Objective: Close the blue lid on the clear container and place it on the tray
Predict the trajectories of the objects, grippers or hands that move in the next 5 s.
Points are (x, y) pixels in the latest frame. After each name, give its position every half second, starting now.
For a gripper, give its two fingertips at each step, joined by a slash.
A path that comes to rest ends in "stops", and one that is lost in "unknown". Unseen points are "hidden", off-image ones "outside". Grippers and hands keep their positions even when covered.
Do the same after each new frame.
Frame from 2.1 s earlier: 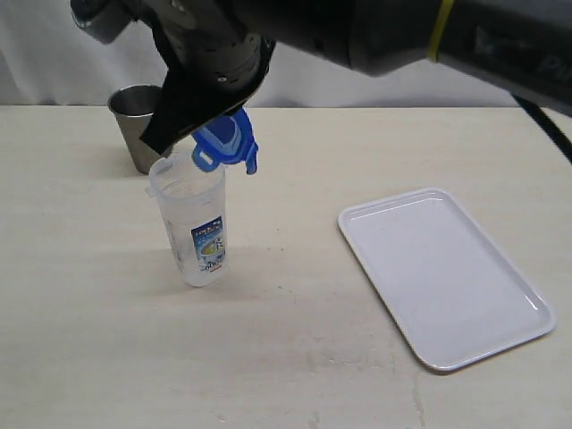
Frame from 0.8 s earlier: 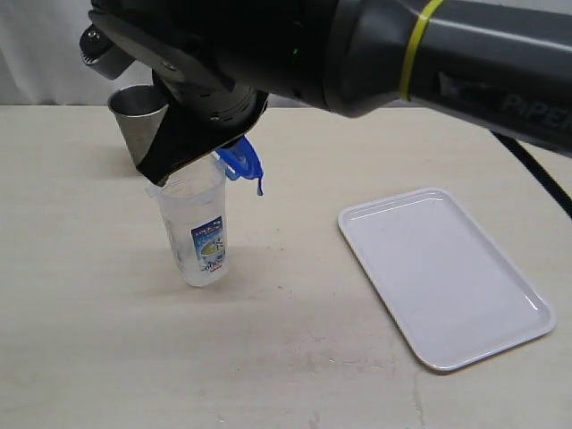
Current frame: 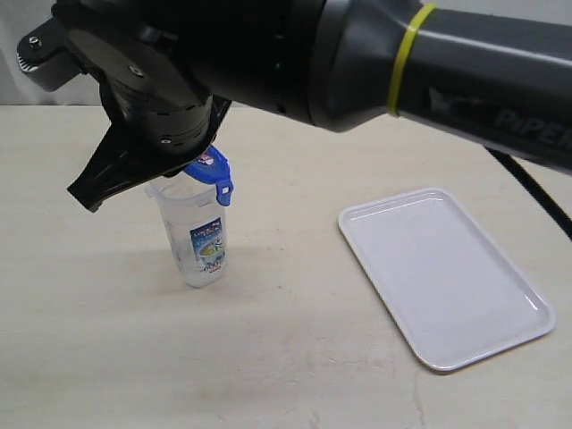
robot's right gripper: (167, 165)/(172, 161) (151, 189)/(155, 185) (146, 197)/(151, 193) (146, 196)/(150, 192) (140, 201)/(157, 186) (124, 165)/(143, 149) (197, 148)/(203, 145) (158, 204)/(162, 202) (137, 181)/(141, 179) (142, 195)/(145, 193) (141, 148)/(144, 146)

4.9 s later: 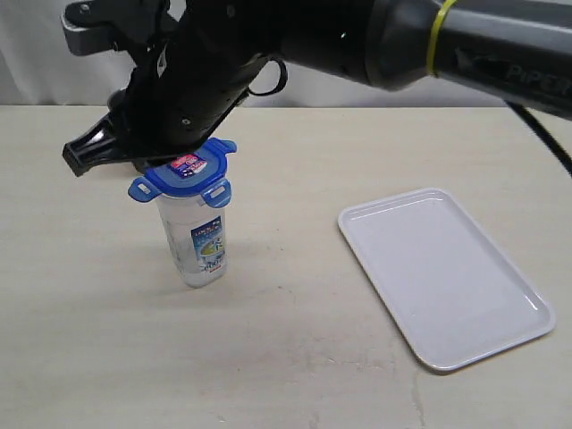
blue lid: (186, 167) (186, 167) (185, 171) (185, 172) (185, 171) (185, 171) (185, 171) (188, 170) (194, 167) (199, 174) (206, 180)
clear plastic container: (194, 223) (194, 223) (194, 223) (194, 223) (194, 223) (194, 223) (194, 223) (195, 223) (198, 221) (202, 223) (209, 225)
robot's left gripper: outside outside outside outside (66, 234)/(131, 287) (125, 240)/(177, 287) (154, 214)/(202, 253) (180, 206)/(224, 248) (192, 202)/(234, 244) (196, 205)/(232, 242) (209, 208)/(240, 251)
robot's right gripper: (134, 167)/(138, 166) (206, 150)/(209, 148) (206, 163)/(209, 161) (164, 99)/(168, 98) (179, 90)/(183, 88) (181, 90)/(184, 88) (181, 90)/(184, 87) (181, 90)/(184, 87) (183, 89)/(187, 86) (187, 94)/(190, 92) (251, 89)/(272, 82)

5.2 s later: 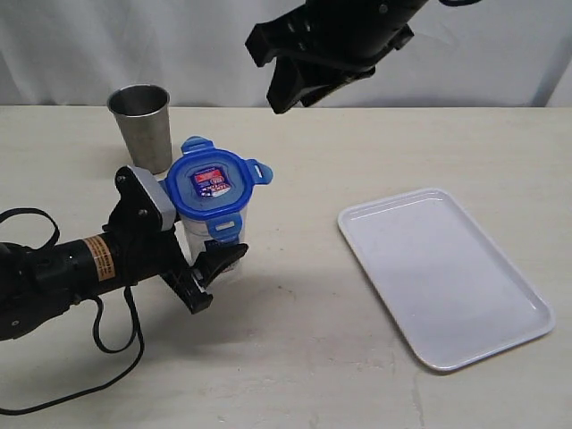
blue lid: (210, 182) (209, 183) (207, 186) (200, 188) (193, 186) (192, 184) (197, 185) stops
clear plastic container: (213, 225) (212, 226) (211, 227) (207, 226) (201, 224) (200, 223) (205, 225) stops
robot's right gripper: (265, 108)/(295, 103) (244, 158)/(272, 158) (233, 171)/(260, 171) (211, 191)/(246, 191) (199, 201)/(226, 205) (193, 194)/(225, 194) (186, 177)/(223, 172) (217, 156)/(230, 129) (222, 253)/(218, 212) (216, 254)/(209, 213) (206, 254)/(198, 217)

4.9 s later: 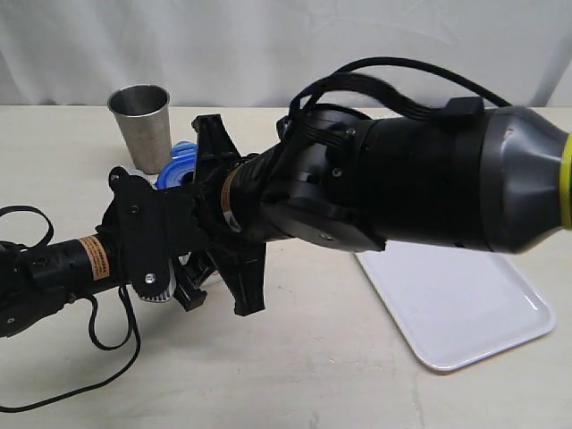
blue lid: (198, 187) (200, 185) (200, 185) (211, 185) (217, 186) (217, 185) (209, 191) (197, 188) (189, 186) (182, 184) (184, 184)
clear plastic container: (204, 226) (205, 226) (205, 226) (213, 227) (217, 228) (217, 228) (212, 234) (203, 229) (198, 228) (192, 227) (188, 225)
robot's left gripper: (208, 211)/(239, 252) (207, 210)/(240, 249) (208, 210)/(240, 249) (216, 210)/(246, 251) (221, 209)/(251, 252) (221, 209)/(251, 252) (217, 215)/(247, 258) (209, 210)/(241, 249) (205, 209)/(238, 246) stops
robot's right gripper: (205, 256)/(196, 219) (223, 242)/(216, 206) (220, 248)/(213, 209) (225, 252)/(219, 198) (223, 255)/(224, 197) (239, 240)/(235, 202) (232, 248)/(226, 212) (223, 249)/(215, 215) (214, 247)/(207, 214) (194, 242)/(190, 213) (179, 243)/(177, 216)

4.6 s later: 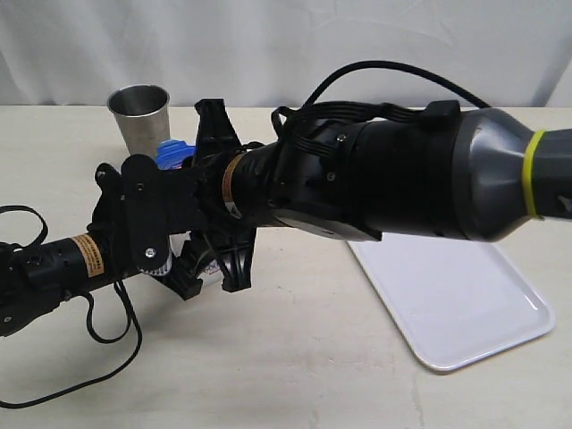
blue lid: (181, 183) (184, 184) (195, 215) (210, 266) (204, 278) (199, 285) (204, 272) (220, 244) (243, 210) (245, 205) (237, 202)
clear plastic container: (191, 227) (187, 225) (190, 234) (196, 249) (192, 257) (189, 261) (192, 254) (194, 243) (197, 231) (198, 227) (194, 223)
robot's left gripper: (199, 209)/(234, 244) (204, 207)/(234, 249) (204, 194)/(222, 251) (223, 218)/(227, 279) (227, 227)/(228, 289) (224, 235)/(221, 296) (222, 235)/(219, 297) (210, 212)/(223, 272) (210, 206)/(226, 264) (205, 196)/(225, 251) (201, 197)/(222, 250)
robot's right gripper: (192, 243)/(187, 215) (181, 240)/(179, 212) (230, 239)/(234, 192) (220, 263)/(224, 208) (223, 273)/(228, 224) (208, 294)/(214, 251) (210, 299)/(217, 263) (237, 235)/(248, 207) (268, 225)/(284, 204) (225, 160)/(265, 146) (197, 202)/(237, 193)

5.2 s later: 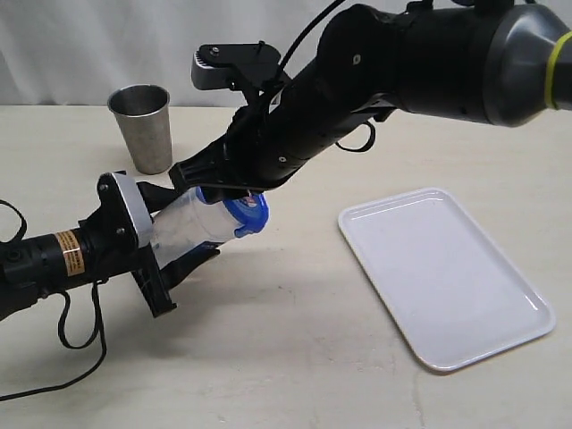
blue lid: (235, 200) (227, 206) (226, 209) (224, 208) (229, 205) (236, 203) (229, 163) (264, 120) (337, 113) (377, 162) (393, 182)
clear plastic container: (192, 223) (189, 230) (188, 231) (186, 230) (190, 229) (197, 227) (196, 200) (225, 162) (284, 132) (331, 139) (353, 136)
robot's left gripper: (198, 198)/(219, 251) (193, 205)/(214, 256) (192, 207)/(212, 258) (191, 207)/(212, 257) (196, 196)/(219, 246) (211, 197)/(231, 252) (195, 182)/(225, 226) (214, 151)/(244, 194) (309, 74)/(322, 135) (356, 124)/(324, 166) (388, 129)/(340, 156)
robot's right gripper: (202, 199)/(227, 192) (199, 218)/(220, 206) (203, 222)/(224, 210) (203, 225)/(222, 210) (186, 202)/(206, 187) (227, 94)/(252, 80) (407, 16)/(412, 14) outside outside outside outside

